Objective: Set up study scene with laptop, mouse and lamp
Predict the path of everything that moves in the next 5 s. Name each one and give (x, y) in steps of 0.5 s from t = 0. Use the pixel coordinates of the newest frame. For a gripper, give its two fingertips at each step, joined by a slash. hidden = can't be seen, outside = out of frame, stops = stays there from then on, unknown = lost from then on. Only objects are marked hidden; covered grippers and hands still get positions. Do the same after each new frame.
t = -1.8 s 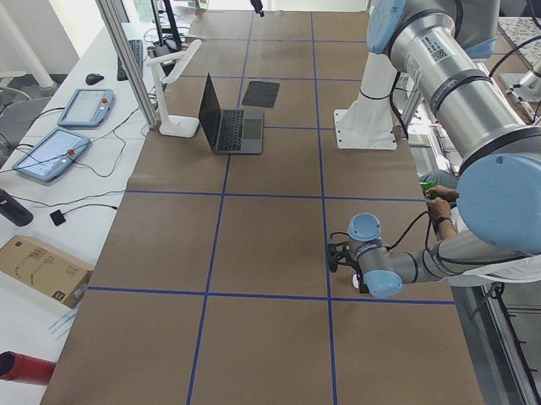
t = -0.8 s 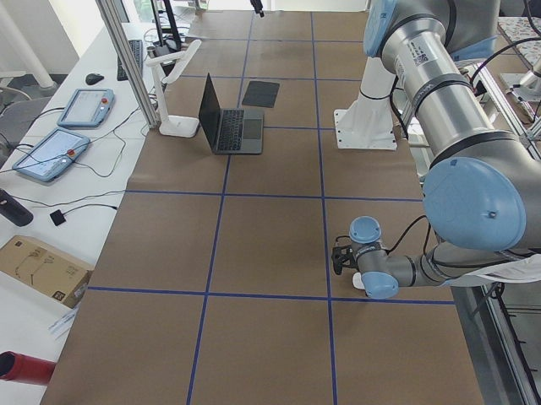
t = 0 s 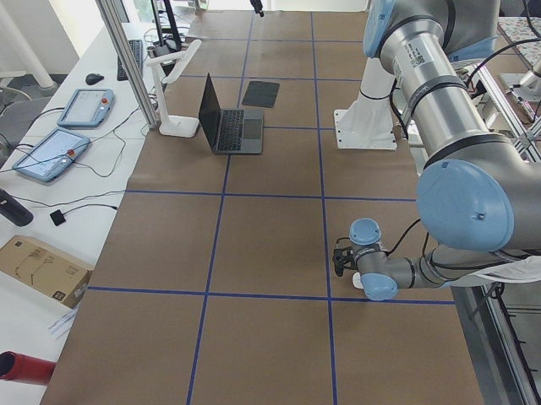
white computer mouse: (369, 282) (370, 279) (364, 266) (357, 251) (336, 224) (310, 191) (293, 162) (278, 133) (265, 111) (257, 97) (255, 91)
robot's left gripper: (370, 291)/(368, 271) (371, 287)/(369, 271) (370, 281)/(369, 264) (358, 257)/(357, 241) (335, 229)/(336, 214) (308, 199)/(311, 186) (286, 159)/(289, 148) (274, 135)/(277, 125) (262, 115)/(265, 106) (254, 99)/(256, 91) (253, 96)/(255, 89)

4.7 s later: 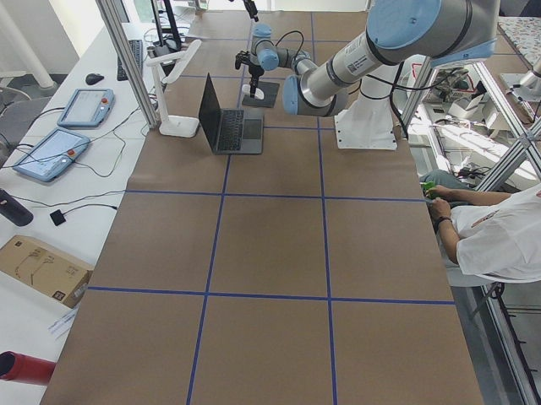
robot's left gripper: (252, 97)/(254, 90) (255, 94)/(256, 87) (261, 93)/(262, 86) (261, 94)/(262, 86) (262, 94)/(262, 85) (259, 90)/(260, 78) (254, 98)/(256, 85) (248, 130)/(254, 115) (230, 175)/(241, 158) (230, 214)/(242, 193) (228, 241)/(236, 215)
robot's right gripper: (258, 22)/(253, 19) (257, 23)/(253, 20) (257, 23)/(252, 20) (257, 23)/(253, 21) (256, 24)/(252, 21) (255, 24)/(251, 22) (252, 25)/(247, 22) (248, 25)/(243, 21) (245, 23)/(241, 18) (247, 17)/(242, 11) (254, 13)/(249, 7)

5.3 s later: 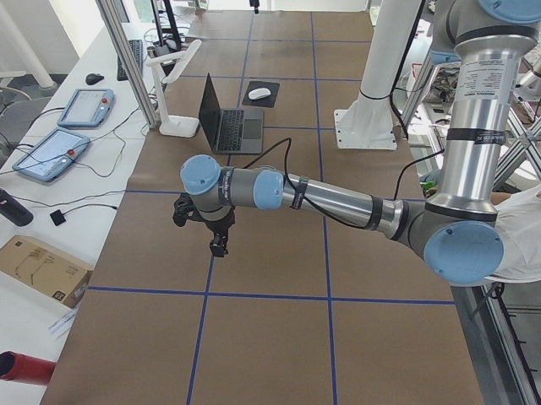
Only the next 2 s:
robot's left gripper: (225, 252)/(232, 224) (228, 259)/(234, 230) (225, 270)/(233, 241) (223, 271)/(231, 243) (225, 259)/(233, 231)
robot's right gripper: (257, 14)/(253, 7) (262, 15)/(258, 9) (266, 13)/(261, 7) stops

